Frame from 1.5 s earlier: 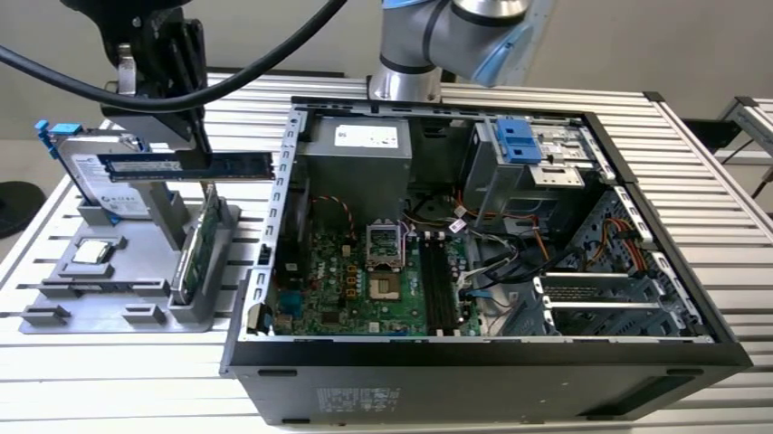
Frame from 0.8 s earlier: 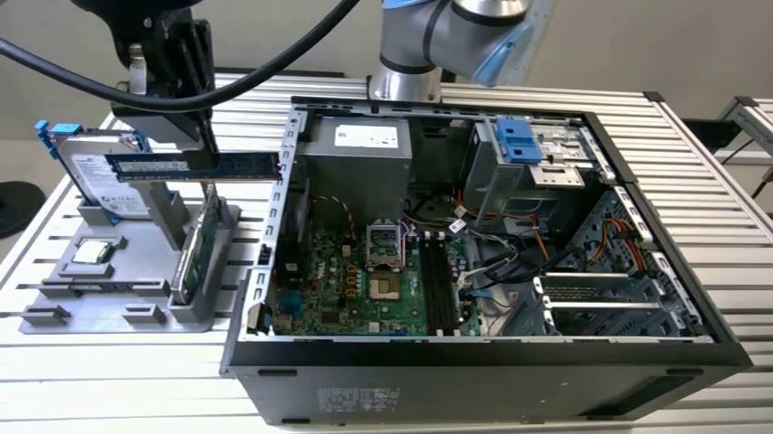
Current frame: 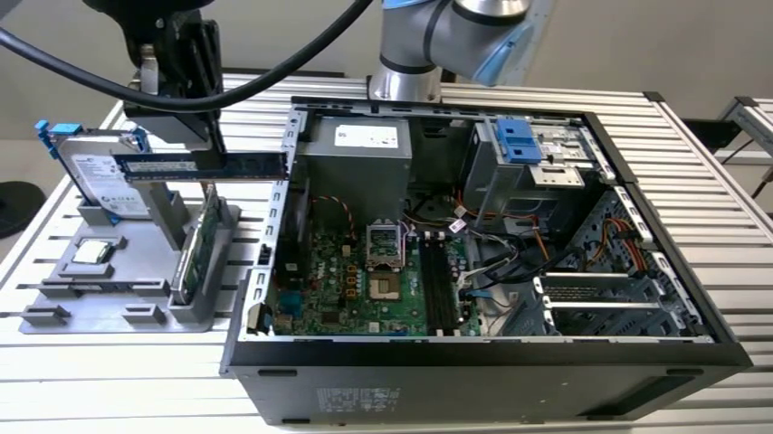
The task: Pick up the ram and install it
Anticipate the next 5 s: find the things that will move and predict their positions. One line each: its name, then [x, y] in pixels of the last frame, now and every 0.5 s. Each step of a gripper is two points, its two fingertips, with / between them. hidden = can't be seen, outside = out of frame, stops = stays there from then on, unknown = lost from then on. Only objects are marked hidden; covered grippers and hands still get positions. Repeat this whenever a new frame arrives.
RAM stick: [201, 166] [205, 166] [209, 166] [213, 166] [218, 166] [222, 166] [227, 166] [232, 167] [237, 168] [241, 168] [245, 168]
gripper: [214, 165]/[214, 165] [219, 165]/[219, 165] [223, 165]/[223, 165] [228, 165]/[228, 165] [232, 165]/[232, 165] [237, 165]/[237, 165] [241, 165]/[241, 165] [245, 165]/[245, 165] [249, 165]/[249, 165] [253, 165]/[253, 165] [258, 165]/[258, 165]

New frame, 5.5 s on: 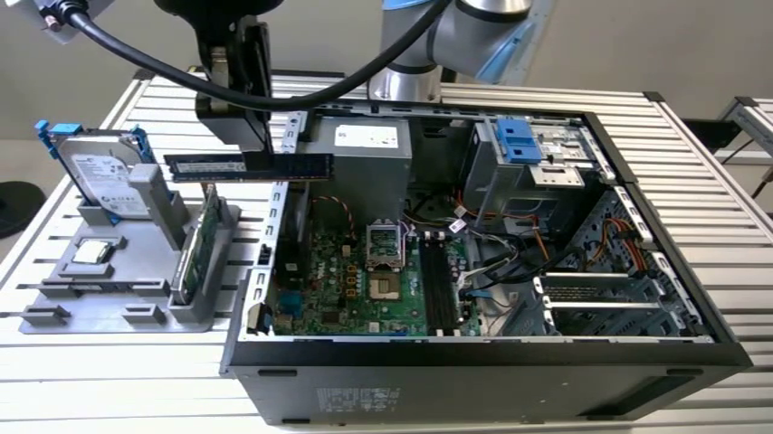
RAM stick: [250, 168] [254, 168] [259, 168] [263, 168] [267, 168] [272, 168] [276, 168] [279, 168] [282, 168] [286, 168] [290, 168]
gripper: [262, 165]/[262, 165] [266, 165]/[266, 165] [270, 166]/[270, 166] [275, 166]/[275, 166] [279, 166]/[279, 166] [284, 166]/[284, 166] [288, 166]/[288, 166] [291, 166]/[291, 166] [293, 166]/[293, 166] [297, 166]/[297, 166] [301, 166]/[301, 166]

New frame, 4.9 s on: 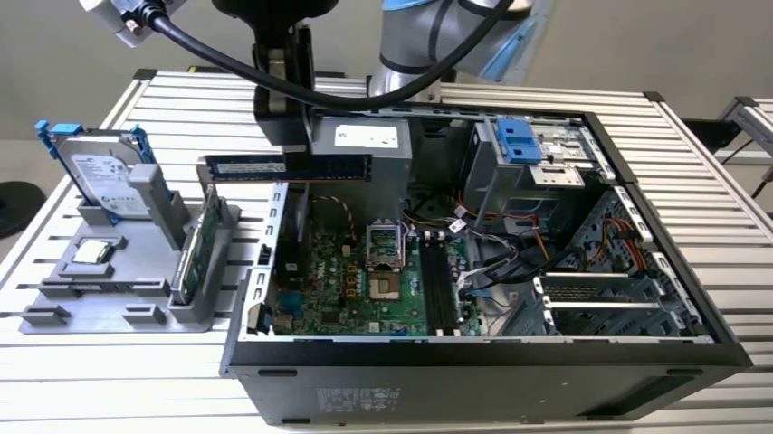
RAM stick: [289, 168] [293, 168] [298, 168] [303, 168] [308, 168] [313, 169] [319, 169] [326, 169] [331, 169] [337, 169] [344, 169]
gripper: [300, 166]/[300, 166] [304, 166]/[304, 166] [309, 166]/[309, 166] [314, 166]/[314, 166] [319, 166]/[319, 166] [325, 166]/[325, 166] [331, 166]/[331, 166] [337, 167]/[337, 167] [344, 167]/[344, 167] [350, 167]/[350, 167] [356, 167]/[356, 167]

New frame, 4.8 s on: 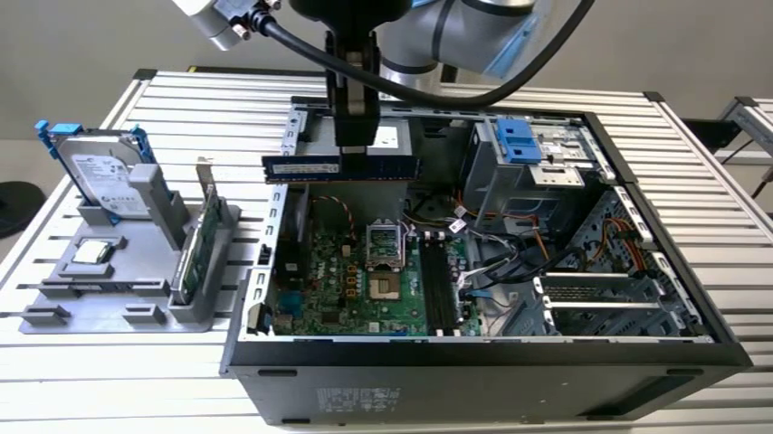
RAM stick: [342, 169] [348, 169] [354, 169] [360, 169] [366, 169] [372, 169] [376, 168] [381, 168] [386, 168] [390, 168] [393, 166]
gripper: [354, 167]/[354, 167] [359, 167]/[359, 167] [366, 167]/[366, 167] [372, 167]/[372, 167] [378, 167]/[378, 167] [384, 167]/[384, 167] [391, 167]/[391, 167] [396, 167]/[396, 167] [400, 168]/[400, 168] stops

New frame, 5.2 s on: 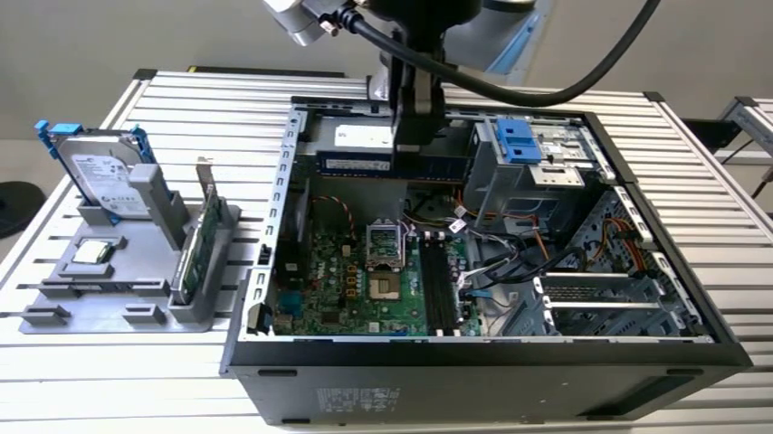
RAM stick: [394, 165] [395, 164] [395, 164] [395, 164] [395, 164] [395, 164] [395, 164] [397, 164] [401, 164] [418, 165] [433, 165]
gripper: [403, 165]/[403, 165] [405, 164]/[405, 164] [405, 164]/[405, 164] [405, 164]/[405, 164] [405, 164]/[405, 164] [405, 164]/[405, 164] [405, 164]/[405, 164] [405, 164]/[405, 164] [411, 164]/[411, 164] [429, 164]/[429, 164] [442, 165]/[442, 165]

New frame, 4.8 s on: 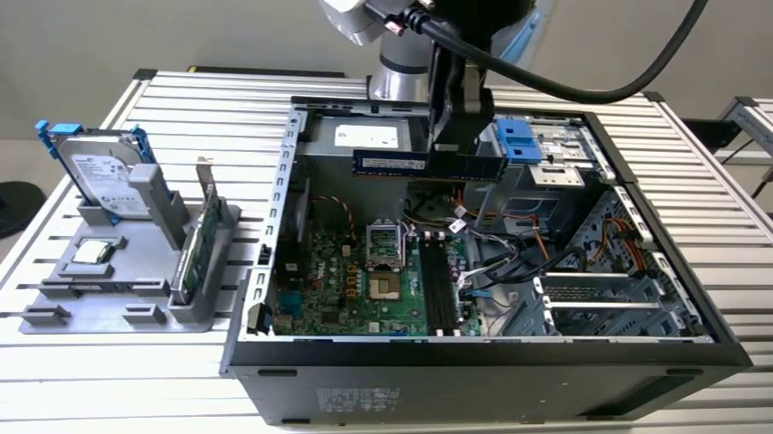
RAM stick: [429, 165] [438, 165] [447, 165] [457, 165] [466, 165] [474, 166] [477, 166] [479, 166] [478, 165] [476, 163] [473, 161]
gripper: [439, 164]/[439, 164] [447, 165]/[447, 165] [457, 165]/[457, 165] [467, 165]/[467, 165] [476, 165]/[476, 165] [483, 165]/[483, 165] [487, 165]/[487, 165] [488, 165]/[488, 165] [488, 165]/[488, 165] [487, 166]/[487, 166] [483, 161]/[483, 161]

